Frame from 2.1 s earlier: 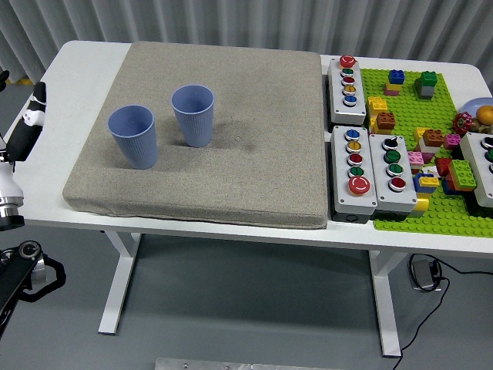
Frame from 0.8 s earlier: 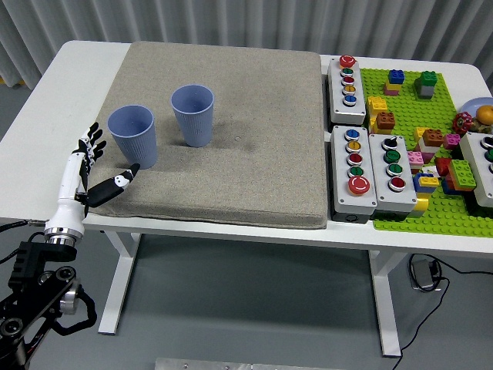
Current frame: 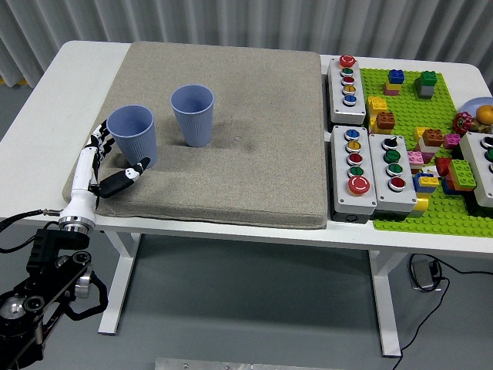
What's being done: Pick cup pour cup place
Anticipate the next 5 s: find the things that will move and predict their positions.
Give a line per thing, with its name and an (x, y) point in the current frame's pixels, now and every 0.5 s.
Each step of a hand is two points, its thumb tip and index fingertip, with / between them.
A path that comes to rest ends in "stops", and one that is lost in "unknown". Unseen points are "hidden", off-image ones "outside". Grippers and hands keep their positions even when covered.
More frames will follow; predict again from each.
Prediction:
blue ribbed plastic cup: (135, 136) (135, 136) (135, 136) (135, 136) (135, 136) (135, 136) (134, 136) (131, 132) (123, 115) (132, 95) (139, 86)
left robot hand: (148, 160)/(108, 121) (153, 156)/(112, 122) (156, 154)/(116, 122) (159, 148)/(120, 120) (161, 145)/(124, 119) (161, 144)/(126, 121) (158, 144)/(126, 124) (155, 140)/(124, 119) (146, 127)/(116, 99) (151, 114)/(125, 77) (155, 110)/(137, 67)

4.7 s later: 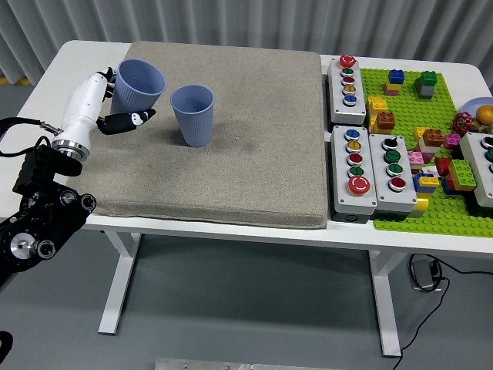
blue ribbed plastic cup: (136, 89) (141, 84) (145, 81) (149, 77) (147, 71) (148, 71) (152, 75) stops
left robot hand: (154, 112)/(131, 70) (155, 110)/(141, 64) (156, 107)/(147, 60) (157, 103)/(151, 57) (155, 98)/(150, 51) (155, 97)/(152, 51) (159, 101)/(156, 55) (159, 104)/(158, 58) (160, 105)/(161, 59) (157, 103)/(160, 57) (155, 102)/(159, 57)

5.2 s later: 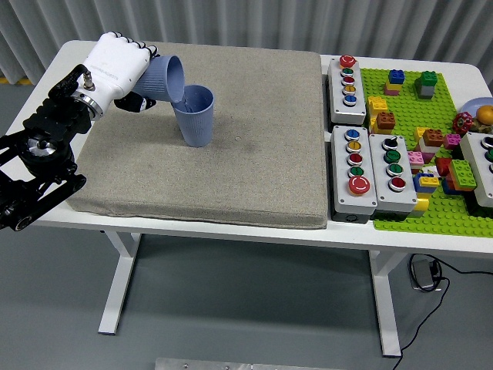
blue ribbed plastic cup: (153, 78) (154, 78) (153, 79) (155, 76) (157, 74) (160, 76) (160, 76) (158, 74) (154, 61) (136, 52) (141, 91)
left robot hand: (156, 102)/(160, 56) (156, 101)/(162, 56) (155, 103)/(161, 57) (156, 99)/(164, 53) (157, 97)/(166, 51) (159, 98)/(169, 53) (159, 99)/(169, 53) (159, 98)/(167, 52) (163, 88)/(155, 39) (158, 72)/(127, 33) (166, 106)/(131, 76)

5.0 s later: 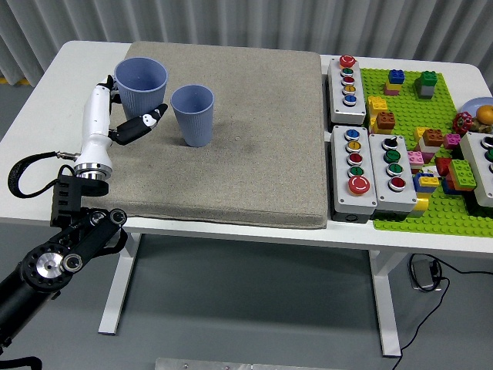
blue ribbed plastic cup: (141, 91) (135, 113) (143, 136) (149, 148) stops
left robot hand: (166, 106)/(131, 76) (163, 122)/(125, 98) (169, 144)/(133, 122) (174, 158)/(140, 135) (172, 159)/(139, 136) (172, 163)/(139, 140) (173, 163)/(139, 139) (173, 162)/(138, 135) (175, 162)/(134, 128) (173, 165)/(129, 123) (169, 169)/(123, 126)

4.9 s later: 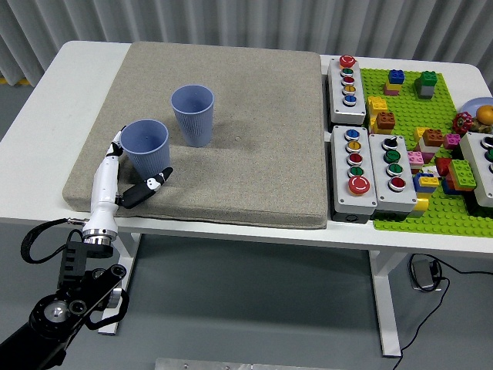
left robot hand: (171, 169)/(126, 126) (161, 170)/(115, 126) (151, 163)/(102, 116) (124, 116)/(62, 62) (33, 35)/(4, 18) (0, 79)/(0, 44) (0, 86)/(0, 52) (0, 108)/(0, 69) (0, 116)/(0, 68) (0, 117)/(0, 66) (0, 106)/(3, 57)

